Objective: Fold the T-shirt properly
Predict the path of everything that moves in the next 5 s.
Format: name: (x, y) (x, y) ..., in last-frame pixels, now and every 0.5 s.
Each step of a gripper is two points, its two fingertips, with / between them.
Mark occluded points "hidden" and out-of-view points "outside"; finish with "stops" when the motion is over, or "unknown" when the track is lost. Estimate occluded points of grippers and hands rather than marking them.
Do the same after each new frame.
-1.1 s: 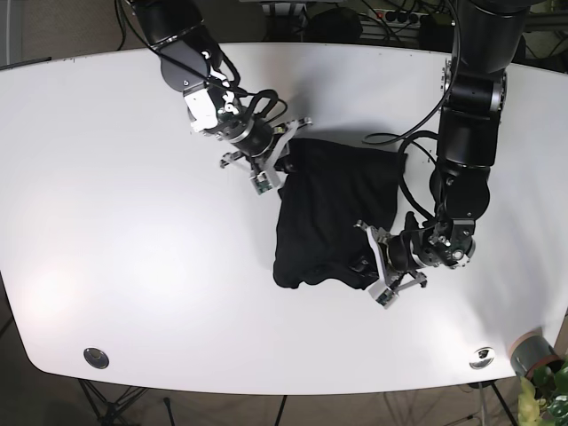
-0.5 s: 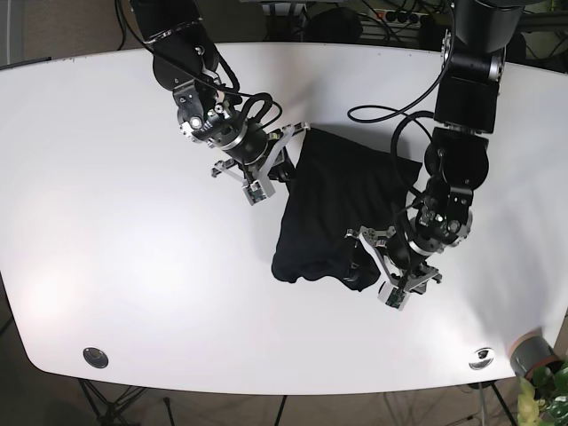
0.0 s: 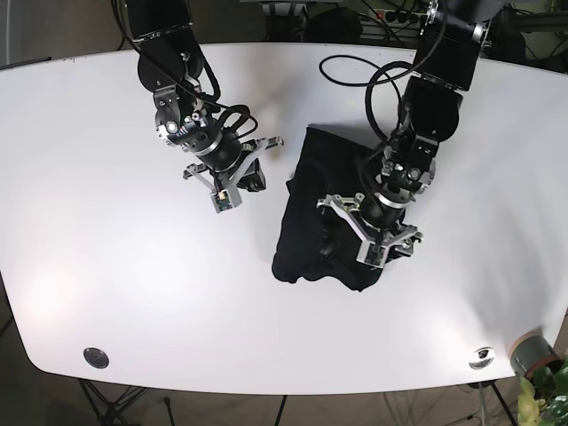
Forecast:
black T-shirt: (342, 209) (359, 213) (427, 208) (509, 192) (540, 164) (553, 154) stops
robot's left gripper: (372, 269)/(330, 255) (366, 230)/(329, 213) (453, 211)/(419, 202) (531, 188)/(499, 181) outside/(556, 152) outside/(556, 188) (524, 204)/(490, 195) (462, 155)/(427, 149) (429, 52)/(394, 49) outside outside
robot's right gripper: (258, 188)/(256, 189) (253, 186)/(250, 186) (252, 191)/(249, 192) (246, 186)/(243, 187) (246, 176)/(243, 177) (239, 169)/(237, 170) (183, 171)/(180, 171) (162, 125)/(159, 126) (161, 47)/(158, 47) outside outside

